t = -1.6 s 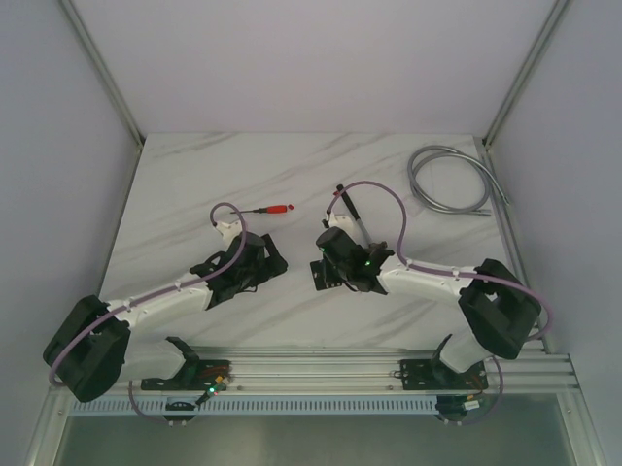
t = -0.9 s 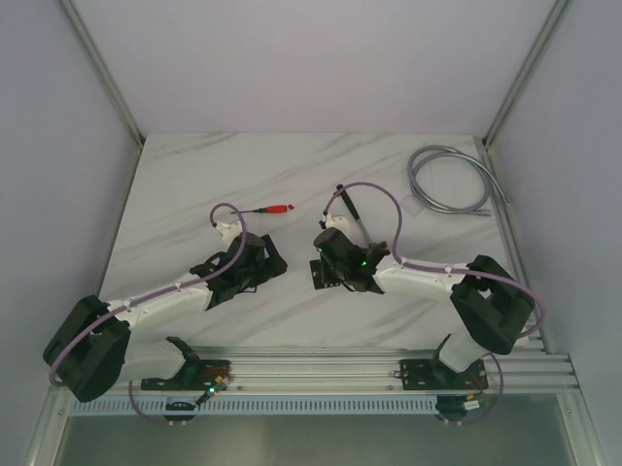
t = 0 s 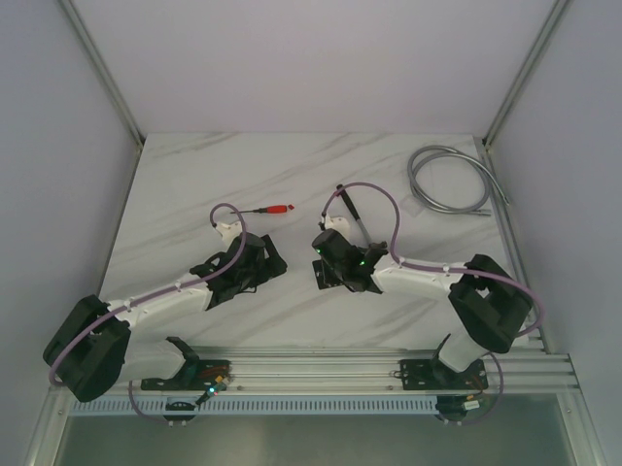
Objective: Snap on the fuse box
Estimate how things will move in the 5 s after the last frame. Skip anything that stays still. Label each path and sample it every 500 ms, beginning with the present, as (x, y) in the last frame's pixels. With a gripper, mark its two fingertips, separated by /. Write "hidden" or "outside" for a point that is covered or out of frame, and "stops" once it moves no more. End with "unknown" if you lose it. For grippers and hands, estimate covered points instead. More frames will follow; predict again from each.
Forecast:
robot's left gripper: (257, 276)/(284, 264) (257, 276)/(284, 264) (246, 270)/(274, 259) (240, 268)/(269, 258) (239, 270)/(268, 259) (239, 270)/(268, 259) (238, 271)/(267, 260) (236, 268)/(265, 257) (221, 262)/(251, 252) (215, 263)/(246, 253) (215, 264)/(246, 255)
robot's right gripper: (327, 272)/(329, 272) (326, 273)/(332, 271) (327, 271)/(331, 270) (328, 272)/(331, 272) (329, 272)/(330, 272) (330, 274)/(331, 274) (326, 268)/(327, 268) (314, 262)/(324, 259) (327, 199)/(341, 198) (331, 196)/(343, 196) (335, 194)/(343, 193)

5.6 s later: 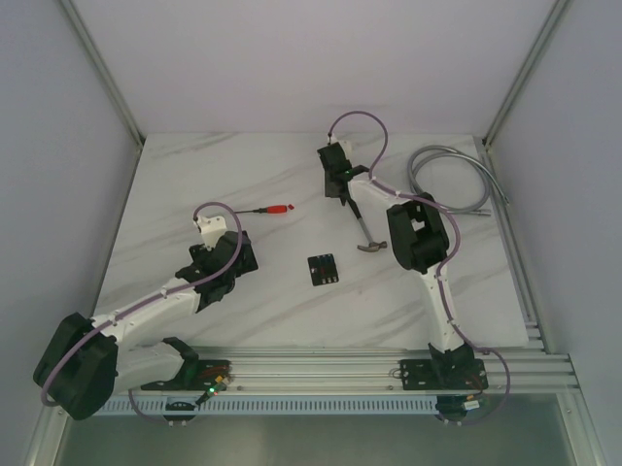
robot's left gripper: (215, 264)/(246, 255) (216, 264)/(247, 255) (218, 265)/(248, 256) (218, 265)/(249, 256) (218, 265)/(249, 256) (218, 264)/(249, 255) (218, 264)/(249, 255) (223, 265)/(254, 257) (252, 254)/(277, 248) (280, 244)/(296, 240) (300, 248)/(308, 245)
robot's right gripper: (334, 192)/(342, 192) (334, 195)/(340, 195) (341, 219)/(347, 218) (343, 222)/(353, 222) (344, 224)/(353, 223) (345, 224)/(353, 223) (343, 223)/(350, 222) (344, 227)/(350, 226) (324, 246)/(329, 243) (311, 251)/(315, 247) (307, 252)/(311, 248)

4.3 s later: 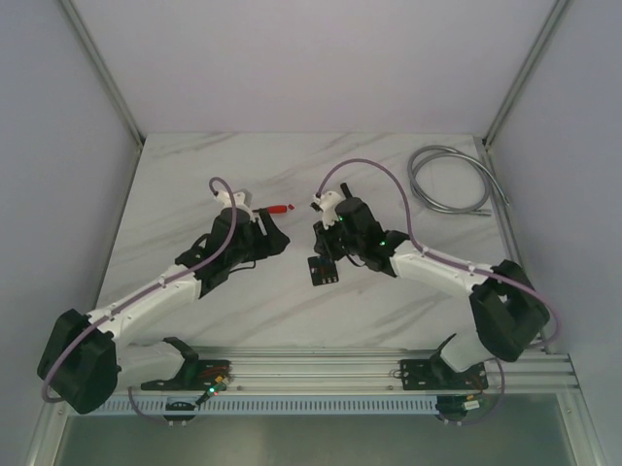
small red fuse: hidden hidden hidden hidden (299, 316) (292, 333) (292, 333) hidden hidden hidden hidden
robot's left gripper: (268, 243)/(288, 238) (298, 244)/(308, 241) (303, 247)/(308, 245) (305, 249)/(308, 248) (306, 255)/(307, 255) (273, 266)/(284, 261) (235, 282)/(258, 268) (230, 286)/(253, 270) (229, 286)/(254, 270) (228, 282)/(254, 269) (227, 277)/(253, 265)
robot's right gripper: (316, 248)/(320, 245) (309, 253)/(313, 248) (306, 252)/(310, 247) (306, 253)/(310, 249) (304, 248)/(307, 245) (301, 283)/(308, 275) (292, 329)/(298, 319) (294, 323)/(298, 316) (308, 299)/(317, 291) (307, 299)/(323, 298) (305, 301)/(317, 303)

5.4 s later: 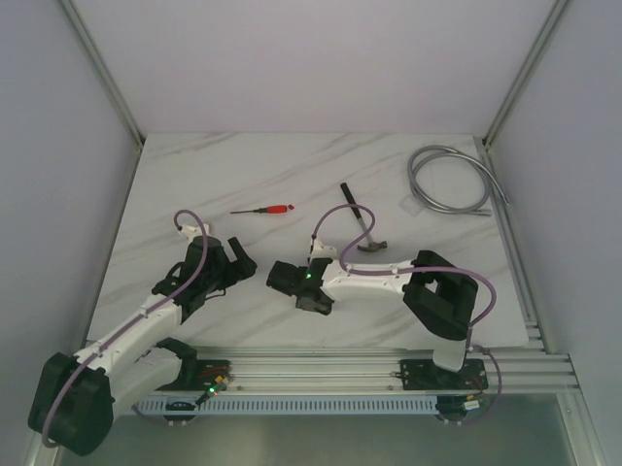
robot's left gripper: (227, 276)/(254, 264) (228, 276)/(254, 264) (229, 275)/(256, 263) (243, 279)/(267, 271) (252, 282)/(275, 274) (246, 279)/(271, 271) (239, 280)/(265, 271) (222, 288)/(249, 274) (218, 287)/(245, 273) (218, 288)/(245, 274) (229, 283)/(255, 271)
robot's right gripper: (310, 303)/(322, 305) (309, 302)/(320, 303) (311, 301)/(319, 302) (313, 293)/(319, 294) (312, 290)/(325, 291) (309, 297)/(322, 299) (306, 298)/(321, 290) (306, 312)/(316, 300) (307, 315)/(314, 304) (309, 315)/(313, 308) (308, 307)/(312, 302)

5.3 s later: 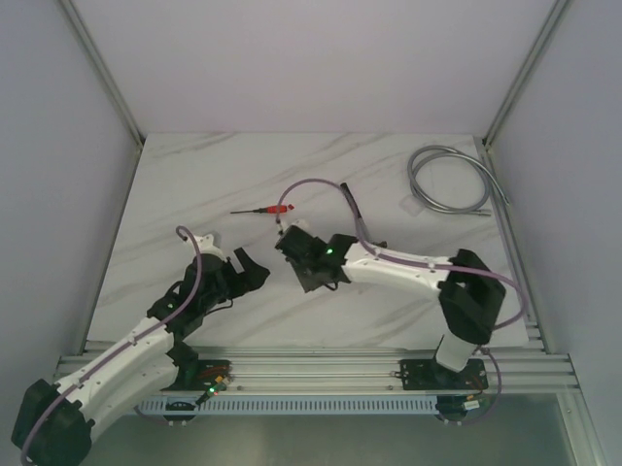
small red fuse: hidden hidden hidden hidden hidden (302, 266) hidden hidden (324, 282) hidden hidden
robot's left gripper: (243, 279)/(267, 270) (278, 276)/(293, 278) (298, 275)/(308, 279) (303, 271)/(308, 273) (304, 271)/(304, 271) (303, 268)/(303, 268) (320, 274)/(320, 274) (322, 280)/(322, 280) (319, 277)/(322, 281) (264, 250)/(294, 255) (228, 251)/(262, 248)
robot's right gripper: (307, 284)/(313, 281) (311, 272)/(317, 272) (306, 265)/(312, 267) (304, 268)/(310, 270) (302, 267)/(309, 269) (312, 250)/(323, 244) (317, 272)/(321, 261) (321, 276)/(321, 273) (321, 277)/(321, 276) (323, 265)/(323, 264) (330, 264)/(331, 264)

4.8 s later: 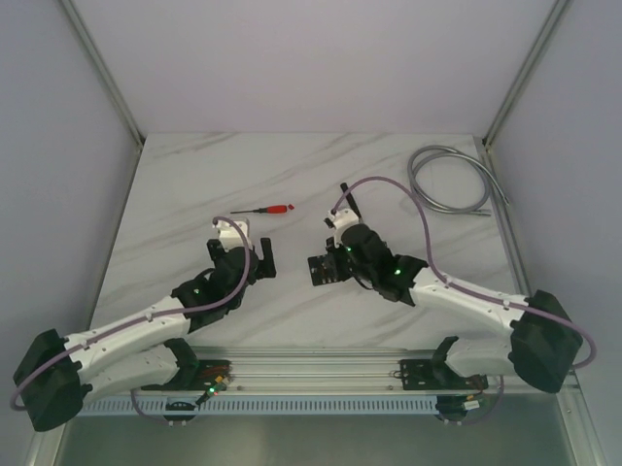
robot's left gripper: (236, 252)/(270, 251) (216, 252)/(249, 245) stops

